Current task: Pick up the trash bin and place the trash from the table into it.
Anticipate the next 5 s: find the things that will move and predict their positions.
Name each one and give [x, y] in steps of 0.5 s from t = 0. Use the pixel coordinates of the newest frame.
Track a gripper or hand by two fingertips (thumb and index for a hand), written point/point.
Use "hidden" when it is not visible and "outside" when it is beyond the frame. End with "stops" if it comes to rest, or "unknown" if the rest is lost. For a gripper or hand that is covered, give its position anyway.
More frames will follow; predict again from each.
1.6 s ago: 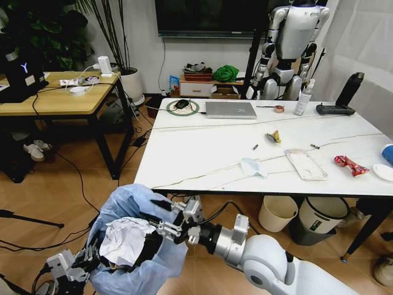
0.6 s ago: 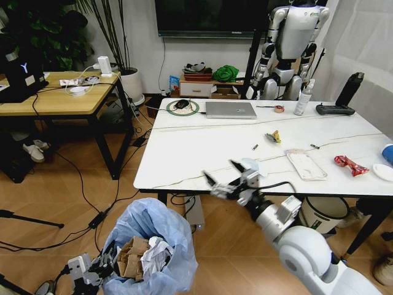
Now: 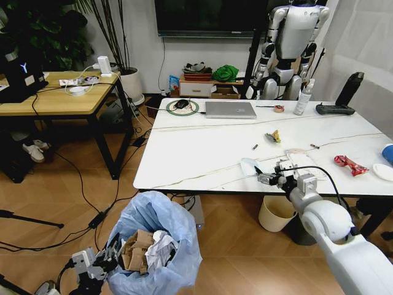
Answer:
trash bin with blue liner: [154, 245] [155, 244] [157, 244] [158, 245] [160, 245] [159, 245] [161, 246] [163, 248] [159, 246] [153, 243] [153, 243]
crumpled white paper: [161, 251] [162, 251] [164, 251] [165, 252] [166, 253] [165, 253] [169, 253] [172, 256] [169, 253] [163, 250] [163, 250]
light blue face mask: [253, 167] [253, 167] [235, 173] [189, 187] [144, 200] [147, 234] [154, 249] [158, 254] [154, 251] [148, 248] [148, 248]
robot's left gripper: [116, 236]/[116, 236] [117, 234]/[117, 234] [117, 235]/[118, 235] [123, 237]/[124, 237] [121, 238]/[121, 238] [119, 237]/[119, 237] [122, 237]/[123, 236] [125, 239]/[126, 239] [119, 236]/[119, 236] [113, 235]/[113, 235] [113, 235]/[113, 235]
robot's right gripper: [279, 162]/[257, 168] [265, 162]/[251, 166] [257, 163]/[255, 164] [230, 149]/[230, 149] [163, 185]/[163, 185] [153, 219]/[152, 220] [186, 204]/[173, 216] [240, 162]/[217, 166] [254, 141]/[232, 142] [260, 142]/[241, 142] [264, 148]/[250, 147]

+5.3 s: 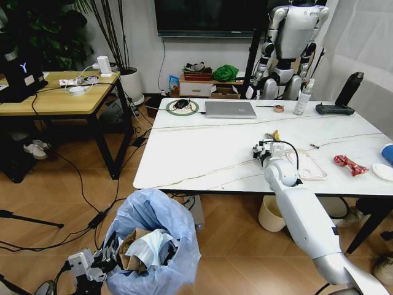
trash bin with blue liner: [152, 243] [151, 242] [151, 243] [151, 242] [160, 245] [170, 250] [173, 250] [174, 252] [176, 253] stops
crumpled white paper: [163, 250] [161, 248] [161, 249] [161, 248] [170, 251] [180, 256] [182, 256] [183, 257] [185, 258] stops
light blue face mask: [147, 248] [146, 246] [146, 247] [146, 246] [155, 250] [166, 256] [168, 255] [170, 257] [172, 258] stops
small battery: [255, 147] [253, 146] [204, 125] [150, 197] hidden hidden hidden hidden hidden hidden hidden
flat white plastic package: [306, 165] [306, 165] [306, 165] [306, 165] [306, 165] [306, 165] [306, 165] [298, 165] [290, 165] [285, 165] [280, 165]
yellow snack wrapper: [273, 137] [273, 137] [273, 137] [273, 137] [273, 137] [273, 137] [273, 137] [267, 137] [260, 137] [256, 137] [251, 137]
crushed red can: [351, 165] [351, 165] [351, 165] [351, 165] [351, 165] [351, 165] [351, 165] [343, 165] [334, 165] [329, 165] [324, 165]
robot's left gripper: [112, 234]/[113, 234] [111, 234]/[111, 234] [111, 234]/[111, 234] [110, 233]/[110, 233] [122, 237]/[122, 237] [133, 238]/[133, 238] [136, 238]/[136, 238] [141, 240]/[141, 240] stops
robot's right gripper: [262, 149]/[255, 149] [254, 150]/[254, 150] [204, 132]/[204, 132] [144, 217]/[144, 217] [172, 187]/[164, 196] [286, 159]/[263, 164] [321, 188]/[294, 186] [314, 197]/[289, 194] [311, 195]/[286, 192] stops

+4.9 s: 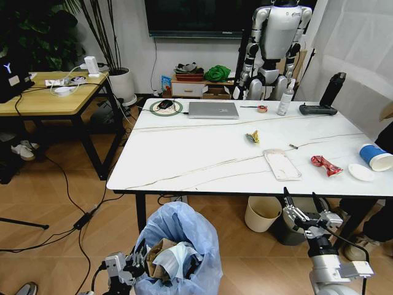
trash bin with blue liner: [178, 254] [179, 254] [179, 254] [180, 254] [180, 254] [179, 255] [169, 255] [161, 254] stops
crumpled white paper: [187, 259] [188, 260] [189, 260] [189, 260] [189, 260] [188, 260] [179, 261] [172, 260] stops
light blue face mask: [174, 259] [175, 260] [175, 260] [176, 260] [176, 260] [175, 260] [166, 261] [158, 260] stops
flat white plastic package: [282, 165] [271, 165] [261, 165] [252, 165] [244, 165] [234, 165] [230, 165] [231, 165] [231, 164] [231, 164] [229, 161]
yellow snack wrapper: [253, 137] [244, 137] [235, 137] [226, 137] [220, 137] [211, 137] stops
crushed red can: [326, 165] [315, 165] [305, 165] [295, 165] [287, 166] [277, 166] [273, 166] stops
robot's left gripper: [142, 241]/[142, 241] [142, 241]/[142, 241] [143, 242]/[143, 242] [143, 242]/[143, 242] [144, 242]/[144, 242] [144, 242]/[144, 242] [134, 247]/[134, 247] [117, 245]/[117, 245] [121, 247]/[121, 247] stops
robot's right gripper: [312, 194]/[287, 191] [312, 194]/[288, 190] [314, 193]/[290, 189] [313, 193]/[290, 190] [314, 193]/[290, 189] [313, 193]/[288, 191] [283, 166]/[260, 168] [251, 164]/[231, 173] [249, 168]/[229, 176] [242, 167]/[228, 172] [237, 170]/[234, 172]

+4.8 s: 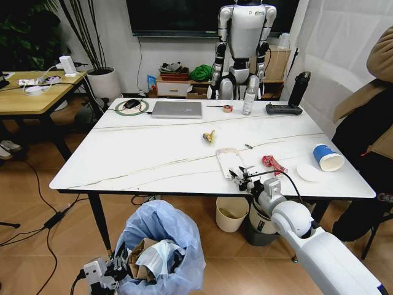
trash bin with blue liner: [160, 251] [162, 251] [162, 251] [159, 249] [159, 248] [157, 247] [155, 246] [155, 246] [156, 249] [153, 249] [152, 249]
light blue face mask: [157, 258] [159, 258] [159, 257] [156, 257] [155, 256] [153, 254] [151, 253] [150, 253] [150, 257] [147, 256] [147, 256]
flat white plastic package: [232, 163] [226, 158] [210, 162] [152, 203] [139, 212] [144, 213] [150, 216] [150, 229] [152, 235] [149, 235] [148, 234]
robot's left gripper: [122, 245]/[122, 245] [122, 244]/[123, 244] [124, 243]/[124, 243] [122, 242]/[122, 242] [120, 239]/[120, 239] [119, 238]/[120, 238] [117, 237]/[117, 237] [117, 236]/[117, 236] [119, 242]/[119, 242] [115, 241]/[115, 241] [113, 241]/[114, 241]
robot's right gripper: [239, 169]/[232, 172] [237, 170]/[237, 170] [223, 161]/[223, 161] [189, 180]/[189, 180] [157, 222]/[157, 222] [167, 217]/[167, 217] [169, 222]/[169, 222] [175, 217]/[169, 228] [214, 161]/[195, 169] [224, 141]/[205, 144] [220, 140]/[203, 143]

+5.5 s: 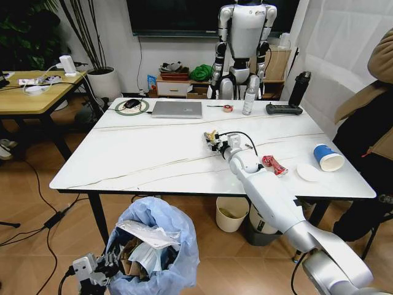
trash bin with blue liner: [152, 248] [152, 248] [153, 248] [155, 248] [158, 249] [159, 249] [161, 250] [162, 250] [161, 249] [159, 248] [158, 248]
light blue face mask: [147, 256] [147, 256] [148, 256] [149, 256] [152, 256] [153, 257] [154, 259] [156, 259] [154, 258] stops
flat white plastic package: [148, 234] [148, 234] [149, 233] [150, 233] [151, 235] [152, 238] [155, 239] [157, 239] [157, 239] stops
yellow snack wrapper: [211, 136] [210, 134] [180, 163] [143, 199] [142, 208] [144, 219] [149, 221] [151, 222] [150, 221] stops
robot's left gripper: [114, 240]/[114, 240] [114, 240]/[114, 240] [116, 240]/[116, 240] [116, 240]/[117, 240] [121, 240]/[121, 240] [120, 239]/[120, 239] [122, 241]/[122, 241] [124, 240]/[124, 240] [124, 239]/[124, 239] [121, 238]/[121, 238] [120, 238]/[120, 238]
robot's right gripper: [218, 139]/[208, 141] [212, 140]/[212, 140] [197, 143]/[197, 143] [159, 213]/[159, 213] [156, 221]/[156, 222] [161, 220]/[154, 230] [176, 189]/[160, 208] [266, 157]/[245, 164] [286, 164]/[266, 167] [287, 167]/[267, 170] [281, 169]/[267, 170]

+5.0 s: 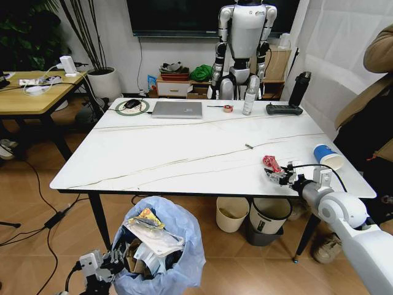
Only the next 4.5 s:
light blue face mask: [152, 256] [151, 256] [150, 256] [149, 257] [153, 262] [155, 264] [156, 264] [156, 263] stops
flat white plastic package: [154, 237] [153, 237] [152, 237] [151, 239] [154, 243] [156, 245] [157, 246] [157, 245] [156, 243] [155, 242]
crushed red can: [273, 166] [267, 157] [220, 177] [146, 216] [145, 230] [154, 231] [161, 232] [162, 231] [161, 229] [160, 228]
human hand: outside [382, 84]/[376, 84] [354, 81]/[349, 80] [307, 77]/[304, 75] [298, 75]/[294, 73] outside outside outside outside outside
robot's right gripper: [281, 169]/[267, 170] [278, 169]/[269, 170] [219, 154]/[211, 158] [145, 218]/[136, 229] [155, 234]/[146, 246] [162, 223]/[150, 241] [182, 188]/[162, 207] [243, 143]/[224, 146] [256, 144]/[239, 147] [255, 148]/[239, 150]

